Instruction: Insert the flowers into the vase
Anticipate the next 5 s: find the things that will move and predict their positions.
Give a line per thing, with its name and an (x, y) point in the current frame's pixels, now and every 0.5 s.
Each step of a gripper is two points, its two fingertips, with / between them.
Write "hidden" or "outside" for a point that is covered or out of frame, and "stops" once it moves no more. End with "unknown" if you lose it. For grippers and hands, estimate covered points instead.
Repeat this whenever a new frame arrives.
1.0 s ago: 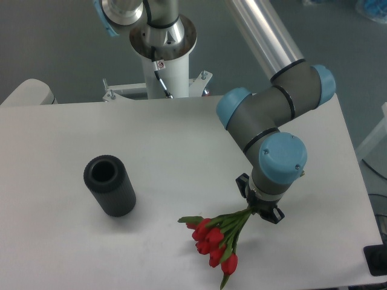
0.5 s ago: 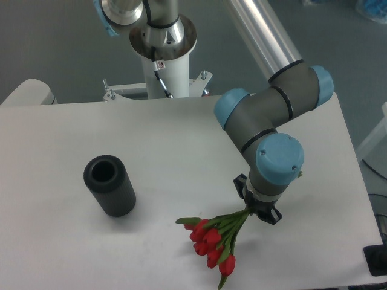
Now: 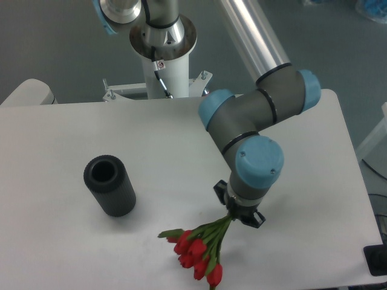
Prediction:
red tulip bouquet: (209, 242) (174, 247) (138, 245) (109, 239) (129, 213) (134, 187) (124, 171) (113, 160) (102, 156) (97, 155) (93, 152)
gripper: (234, 214)/(234, 214) (201, 221)/(201, 221) (150, 224)/(150, 224) (122, 224)/(122, 224) (126, 211)/(126, 211) (125, 190)/(125, 189) (118, 176)/(117, 174) (107, 166)/(106, 164) (101, 164)/(100, 162) (98, 166)/(97, 163) (98, 167)/(96, 164)

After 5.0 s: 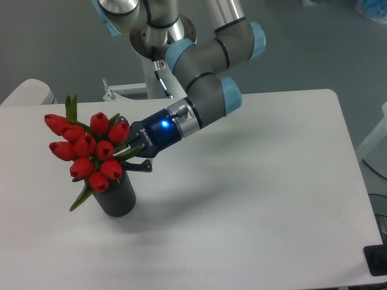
red tulip bouquet: (93, 152) (91, 153) (96, 164) (104, 169) stops
gripper: (98, 167)/(96, 164) (96, 170)/(93, 164) (101, 180)/(93, 161) (109, 184)/(94, 153) (115, 185)/(97, 151) (129, 187)/(110, 154) (163, 189)/(139, 158) (221, 207)/(195, 180) (262, 217)/(234, 193) (276, 227)/(250, 201) (270, 229)/(247, 202)

